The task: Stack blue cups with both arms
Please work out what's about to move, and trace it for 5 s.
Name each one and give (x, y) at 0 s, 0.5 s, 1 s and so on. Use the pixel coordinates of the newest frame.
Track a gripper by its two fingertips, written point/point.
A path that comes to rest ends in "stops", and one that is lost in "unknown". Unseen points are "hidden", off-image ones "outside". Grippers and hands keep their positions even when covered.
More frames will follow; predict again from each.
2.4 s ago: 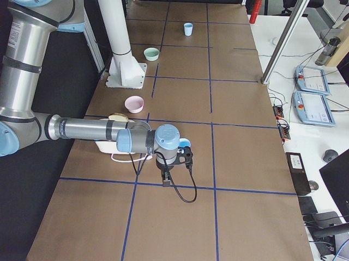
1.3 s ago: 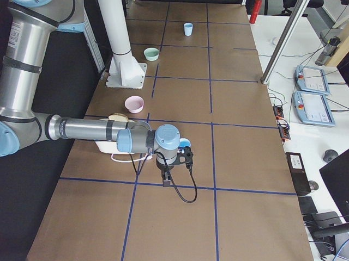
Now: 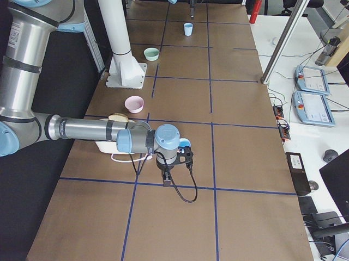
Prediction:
light blue cup: (188, 29) (188, 29) (188, 29) (188, 29) (190, 39) (192, 50) (191, 58) (188, 67) (185, 73) stops
left gripper: (167, 187)/(167, 183) (167, 187)/(167, 183) (167, 187)/(167, 184) (166, 187)/(167, 184) (168, 186)/(168, 183) (170, 185)/(170, 181) (174, 182)/(173, 179) (178, 179)/(178, 176) (182, 176)/(181, 173) stops
right gripper: (192, 19)/(192, 17) (191, 22)/(191, 20) (189, 24)/(189, 22) (188, 27)/(188, 25) (190, 37)/(190, 35) (192, 47)/(192, 45) (190, 57)/(191, 54) (187, 65)/(187, 62) (185, 68)/(185, 65) (188, 46)/(189, 44) outside

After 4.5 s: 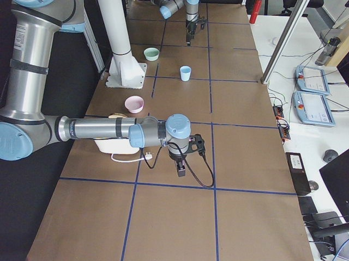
light blue cup: hidden hidden hidden hidden hidden (183, 147) (183, 147) (183, 147) (185, 127) (187, 101) (190, 75)
left gripper: (182, 176)/(181, 173) (182, 175)/(181, 172) (182, 174)/(182, 170) (183, 172)/(182, 169) (185, 167)/(185, 163) (187, 161)/(186, 157) (186, 158)/(186, 154) (186, 155)/(185, 151) (186, 133)/(186, 130) (187, 106)/(187, 103) (187, 79)/(188, 75)

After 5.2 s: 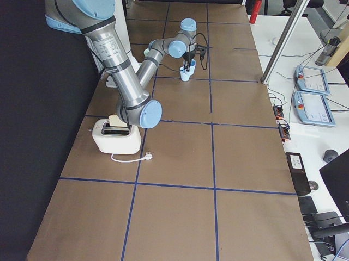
left gripper: (188, 70)/(189, 66) (185, 67)/(186, 64) (183, 66)/(185, 64) (181, 68)/(184, 65) (196, 93)/(198, 91) (203, 120)/(205, 119) (186, 150)/(187, 148) (169, 180)/(169, 177) (165, 188)/(165, 185) stops

